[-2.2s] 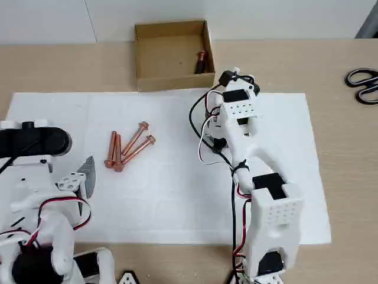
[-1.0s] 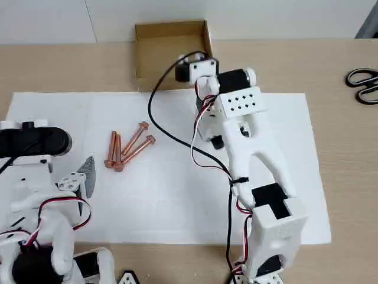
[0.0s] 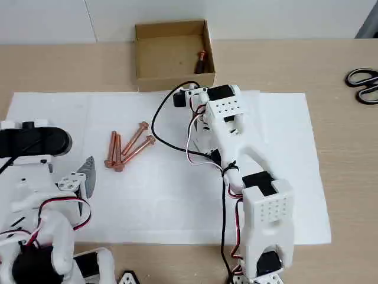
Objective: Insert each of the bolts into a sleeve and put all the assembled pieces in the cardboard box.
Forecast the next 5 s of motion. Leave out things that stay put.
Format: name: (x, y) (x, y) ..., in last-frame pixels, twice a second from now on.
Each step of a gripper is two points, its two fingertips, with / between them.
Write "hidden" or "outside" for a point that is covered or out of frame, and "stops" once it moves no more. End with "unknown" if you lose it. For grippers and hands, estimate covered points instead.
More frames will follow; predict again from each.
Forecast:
copper bolt: (135, 138) (135, 138) (134, 138) (133, 138) (133, 138) (133, 138) (133, 137) (133, 135) (133, 124) (123, 100) (106, 96)
left gripper: (89, 158)/(92, 156) (89, 158)/(92, 156) (89, 158)/(92, 156) (93, 152)/(101, 151) (105, 136)/(122, 139) (115, 127)/(137, 132) (123, 127)/(140, 132) (130, 126)/(144, 132) (133, 113)/(141, 117) (120, 89)/(128, 90) (102, 89)/(113, 88)
right gripper: (207, 130)/(223, 126) (211, 131)/(223, 128) (212, 131)/(223, 128) (210, 127)/(221, 124) (211, 124)/(221, 120) (211, 121)/(221, 118) (211, 121)/(221, 118) (211, 121)/(221, 118) (211, 121)/(221, 118) (213, 115)/(224, 111) (222, 134)/(234, 129)

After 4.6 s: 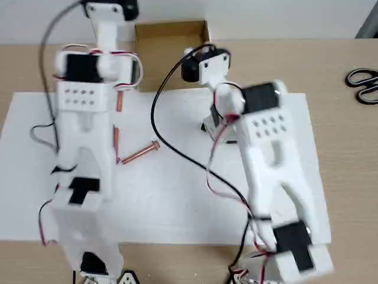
copper bolt: (120, 95) (103, 96) (86, 98) (115, 96) (156, 98) (191, 105) (194, 108) (197, 114) (200, 121) (198, 132) (196, 143)
black sleeve: hidden hidden hidden hidden (210, 155) (200, 159) (200, 161) (200, 162) (200, 162) hidden hidden
left gripper: (116, 83)/(125, 84) (98, 90)/(110, 88) (80, 96)/(94, 93) (109, 93)/(124, 91) (150, 95)/(164, 94) (185, 100)/(199, 100) (187, 104)/(202, 103) (190, 110)/(205, 110) (194, 118)/(208, 118) (192, 128)/(206, 130) (190, 138)/(204, 141)
right gripper: (214, 114)/(225, 109) (224, 139)/(237, 133) (235, 164)/(248, 157) (218, 158)/(232, 153) (202, 157)/(217, 151) (192, 162)/(207, 154) stops

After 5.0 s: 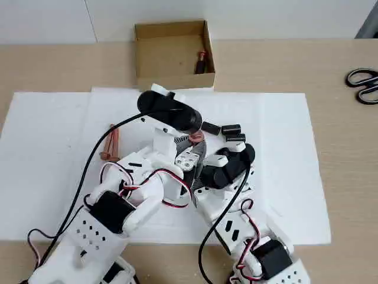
copper bolt: (196, 143) (194, 150) (198, 158) (224, 141) hidden hidden hidden (176, 61) (174, 58) (182, 64) (188, 65)
black sleeve: hidden hidden (199, 163) (224, 146) hidden hidden hidden (176, 60) (173, 57) (182, 63) hidden
left gripper: (190, 138)/(204, 141) (186, 148)/(200, 151) (132, 138)/(177, 146) (80, 147)/(124, 150) stops
right gripper: (190, 163)/(205, 155) (190, 164)/(205, 156) (190, 162)/(206, 156) (217, 147)/(231, 141) (203, 98)/(215, 93) (188, 49)/(199, 46) (187, 50)/(203, 45) (190, 48)/(210, 41) (211, 47)/(233, 42) (232, 93)/(256, 92) (210, 116)/(230, 109)

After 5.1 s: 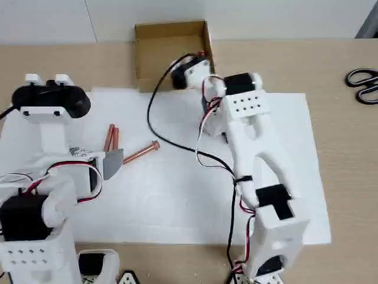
left gripper: (79, 148)/(123, 149) (62, 151)/(106, 145) (62, 151)/(106, 145) (62, 151)/(106, 145) (62, 151)/(106, 145) (62, 151)/(106, 145) (62, 151)/(106, 145) (62, 151)/(106, 145) (70, 149)/(113, 149) (100, 144)/(129, 155) (126, 141)/(142, 156)
right gripper: (204, 120)/(223, 111) (204, 129)/(220, 118) (205, 123)/(222, 114) (207, 118)/(223, 110) (208, 112)/(225, 106) (206, 127)/(223, 123) (208, 130)/(222, 127) (213, 132)/(223, 129) (219, 131)/(230, 128) stops

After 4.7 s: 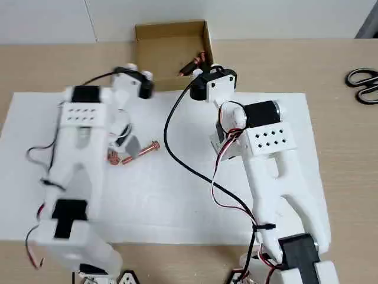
copper bolt: (141, 153) (141, 152) (141, 149) (141, 133) (142, 117) (142, 115) (142, 118) (146, 119) (167, 116) (187, 113) (185, 124)
left gripper: (117, 141)/(136, 157) (132, 141)/(146, 156) (143, 138)/(153, 150) (143, 122)/(152, 130) (142, 106)/(150, 109) (140, 107)/(150, 110) (137, 113)/(151, 115) (139, 117)/(155, 119) (160, 113)/(175, 115) (181, 110)/(195, 111) (178, 121)/(192, 122)
right gripper: (222, 130)/(233, 127) (222, 130)/(233, 127) (222, 130)/(233, 127) (222, 130)/(233, 128) (223, 131)/(233, 128) (224, 139)/(236, 135) (226, 149)/(239, 144) (226, 157)/(240, 151) (214, 158)/(229, 152) (203, 158)/(218, 154) (194, 160)/(210, 154)

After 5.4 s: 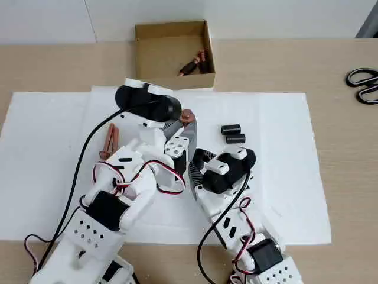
copper bolt: (187, 122) (190, 118) (191, 122) (192, 126) (194, 133) (198, 145) (199, 152) (199, 155) (198, 156) hidden hidden
left gripper: (180, 120)/(194, 120) (183, 115)/(198, 115) (184, 119)/(199, 119) (186, 123)/(200, 123) (187, 130)/(201, 131) (191, 142)/(205, 144) (192, 148)/(209, 154) (189, 148)/(213, 160) (149, 146)/(188, 157) (125, 145)/(170, 155) (114, 144)/(159, 153)
right gripper: (191, 162)/(207, 152) (191, 162)/(207, 152) (191, 162)/(206, 153) (191, 162)/(206, 153) (191, 162)/(206, 153) (191, 162)/(206, 154) (191, 162)/(207, 154) (191, 162)/(207, 153) (190, 160)/(206, 153) (188, 134)/(204, 128) (186, 91)/(199, 86)

